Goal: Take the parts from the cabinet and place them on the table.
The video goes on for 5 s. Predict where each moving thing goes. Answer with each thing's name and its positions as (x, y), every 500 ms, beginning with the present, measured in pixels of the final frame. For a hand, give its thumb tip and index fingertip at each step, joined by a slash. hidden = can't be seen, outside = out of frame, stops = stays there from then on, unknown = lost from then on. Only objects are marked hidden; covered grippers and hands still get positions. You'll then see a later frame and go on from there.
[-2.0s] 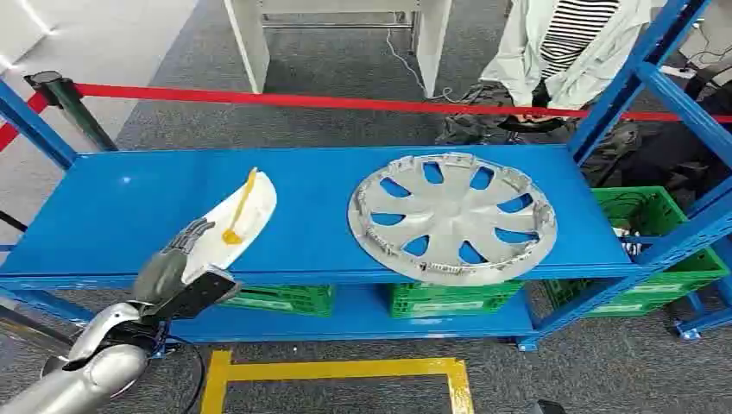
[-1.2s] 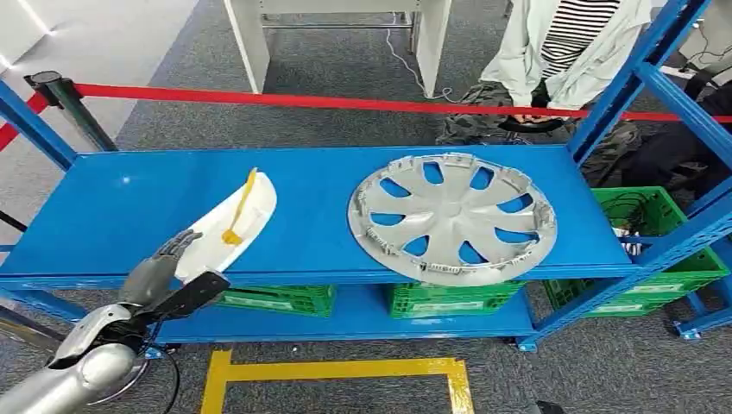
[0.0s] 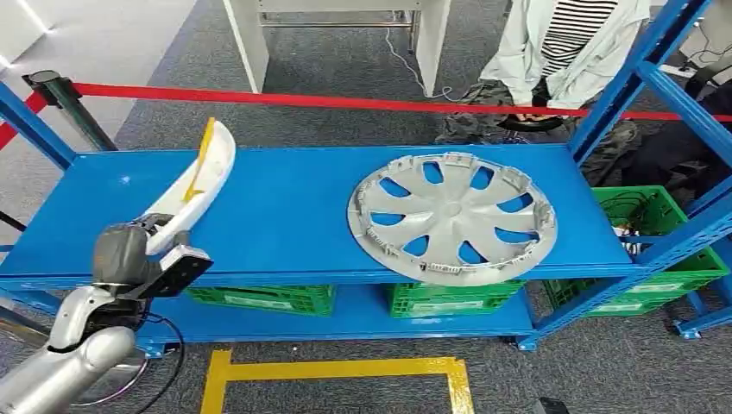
white curved plastic part with yellow tape: (186, 191) (97, 128) (107, 135) (118, 142) (116, 144) (114, 147) (112, 150) (113, 154) (114, 158) (114, 160) (130, 154)
left robot hand: (182, 233)/(173, 217) (108, 210)/(87, 193) (112, 213)/(91, 196) (117, 215)/(95, 198) (113, 216)/(93, 198) (110, 217)/(92, 199) (106, 217)/(90, 199) (106, 220)/(91, 202) (106, 222)/(91, 205) (106, 223)/(91, 207) (122, 217)/(108, 200)

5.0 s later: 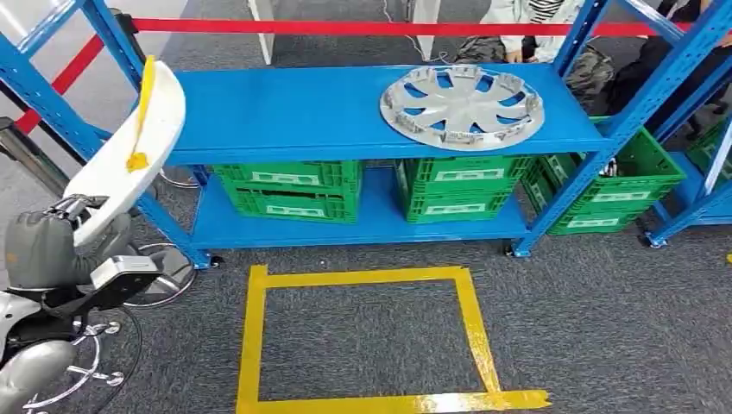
white curved plastic part with yellow tape: (130, 154) (148, 161) (152, 159) (144, 154) (159, 152) (171, 149) (174, 148) (174, 145) (174, 144) (176, 144) (186, 144)
left robot hand: (122, 217)/(108, 200) (137, 224)/(122, 207) (142, 222)/(127, 206) (135, 216)/(119, 199) (147, 214)/(131, 196) (157, 211)/(141, 193) (159, 208)/(144, 189) (159, 205)/(143, 187) (159, 204)/(144, 186) (161, 204)/(146, 185) (170, 204)/(155, 185)

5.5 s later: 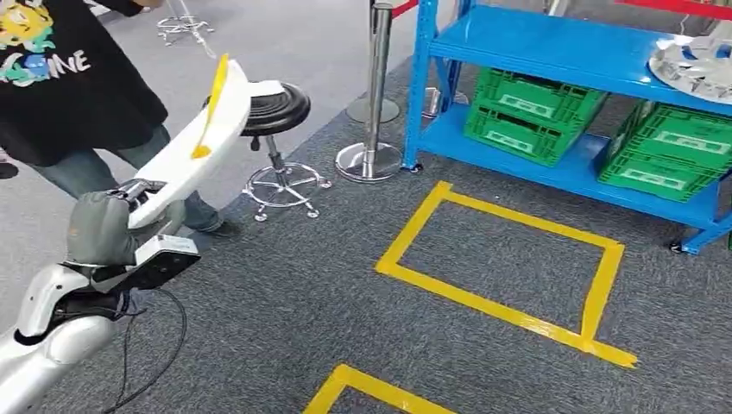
white curved plastic part with yellow tape: (196, 144) (189, 145) (182, 146) (178, 146) (176, 146) (180, 142) stops
left robot hand: (178, 204)/(165, 185) (172, 205)/(159, 186) (166, 205)/(152, 187) (163, 206)/(149, 187) (161, 206)/(148, 186) (165, 201)/(151, 182) stops

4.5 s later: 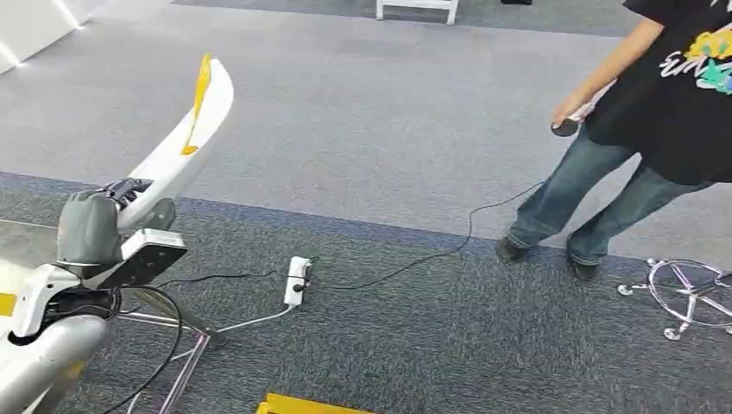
left robot hand: (167, 201)/(152, 182) (165, 200)/(150, 181) (170, 198)/(157, 178) (170, 196)/(156, 177) (172, 194)/(158, 175) (171, 194)/(157, 175) (171, 195)/(157, 175) (173, 195)/(159, 176) (175, 195)/(162, 176) (172, 196)/(159, 177) (177, 196)/(167, 177)

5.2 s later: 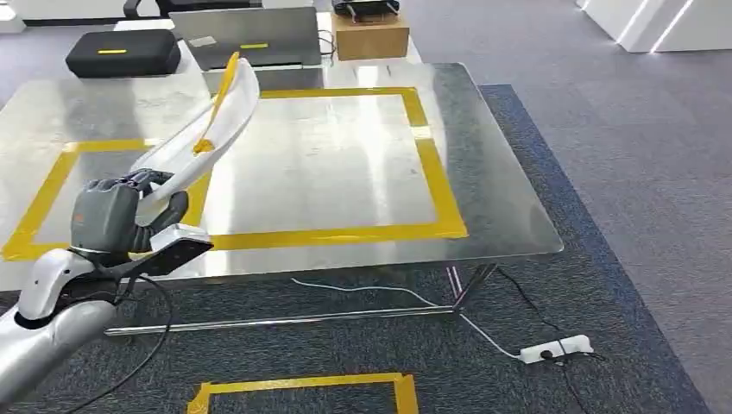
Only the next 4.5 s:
white curved plastic part with yellow tape: (198, 142) (172, 141) (139, 142) (92, 156) (99, 182) (100, 197) (97, 206) (94, 214) (97, 212) (101, 210)
left robot hand: (181, 196)/(173, 176) (165, 185)/(158, 166) (144, 179)/(139, 159) (113, 191)/(109, 171) (119, 216)/(116, 195) (114, 217)/(112, 190) (103, 203)/(101, 165) (91, 190)/(89, 140) (100, 170)/(94, 132) (108, 150)/(98, 123)

